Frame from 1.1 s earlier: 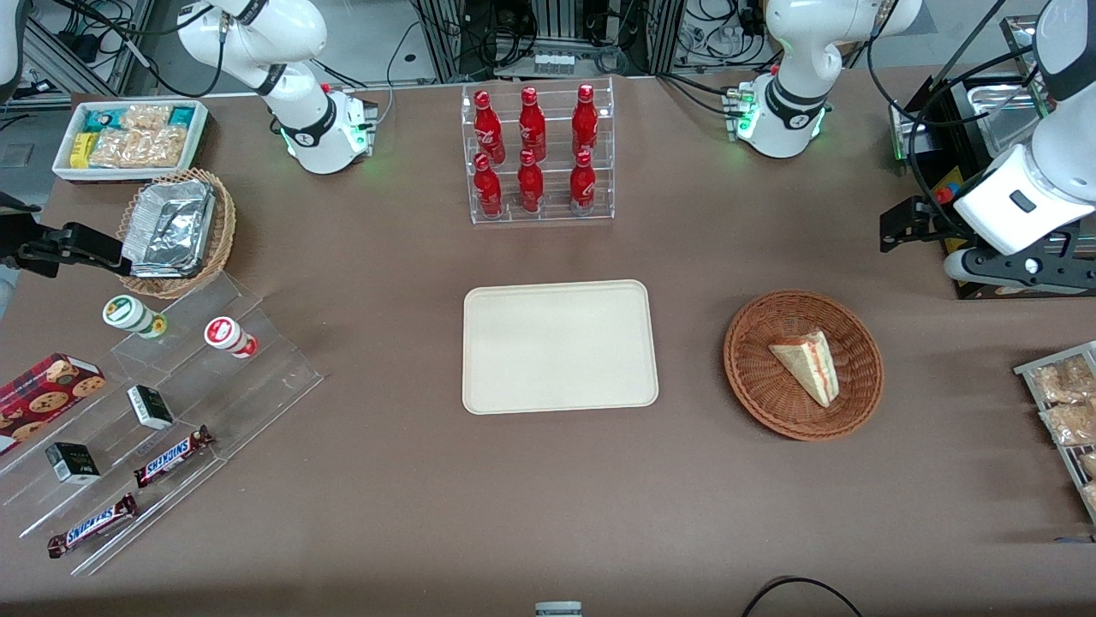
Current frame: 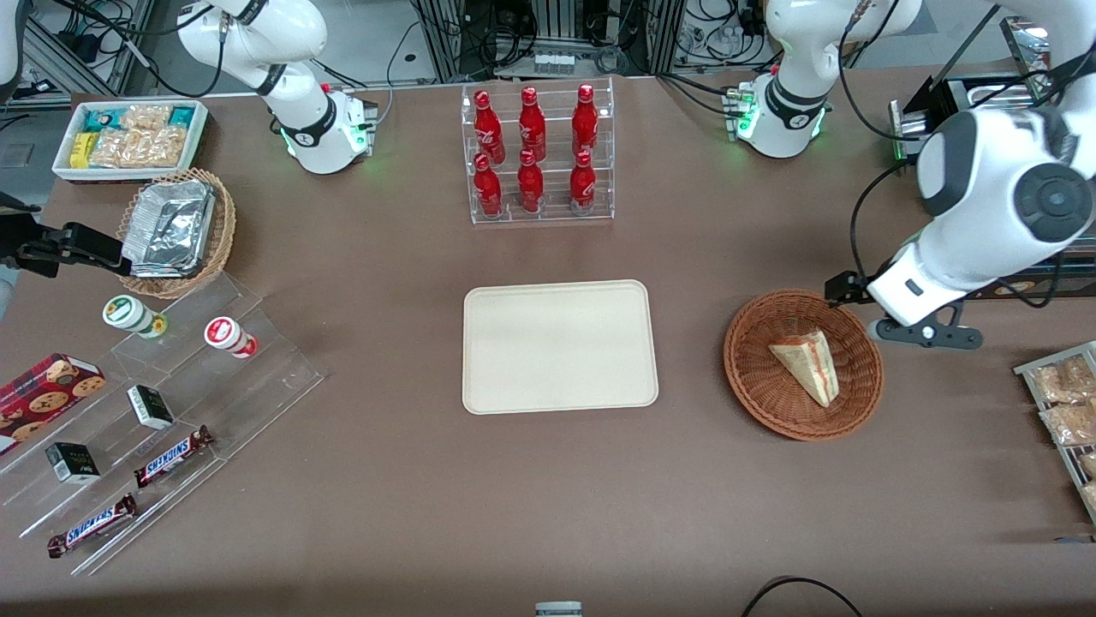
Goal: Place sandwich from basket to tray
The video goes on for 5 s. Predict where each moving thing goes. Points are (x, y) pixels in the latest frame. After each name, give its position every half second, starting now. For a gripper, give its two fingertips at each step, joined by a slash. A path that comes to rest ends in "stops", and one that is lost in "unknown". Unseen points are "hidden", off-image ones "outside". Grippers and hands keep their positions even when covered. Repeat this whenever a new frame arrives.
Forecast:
triangular sandwich: (808, 365) (808, 365) (808, 365) (808, 365) (808, 365) (812, 364) (816, 363) (752, 363) (655, 360) (604, 356) (569, 353)
gripper: (834, 303)/(892, 309) (811, 324)/(862, 319) (812, 345)/(850, 318) (800, 351)/(834, 323) (791, 355)/(825, 327) (792, 354)/(817, 335) (810, 349)/(820, 341) (751, 340)/(758, 336) (652, 338)/(660, 336) (582, 331)/(590, 330) (559, 328)/(567, 327)

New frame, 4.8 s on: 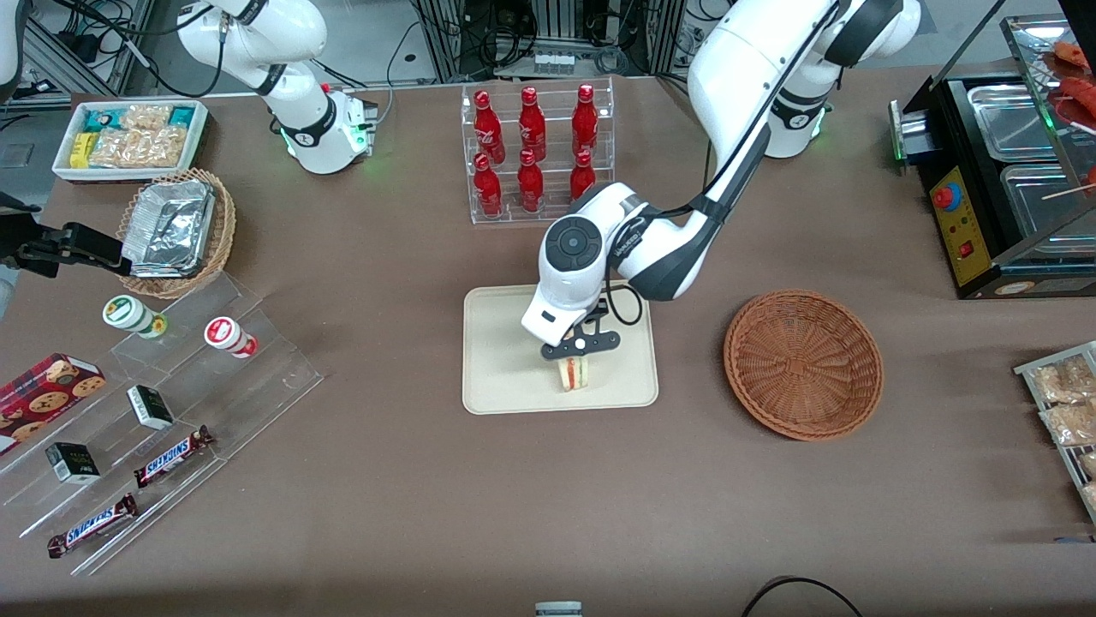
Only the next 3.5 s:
gripper: (565, 328)/(572, 327) (555, 327)/(561, 326) (547, 335)/(572, 328) (531, 337)/(579, 323) (582, 350)/(634, 338) (673, 362)/(729, 355) (719, 349)/(779, 343) (762, 336)/(823, 330)

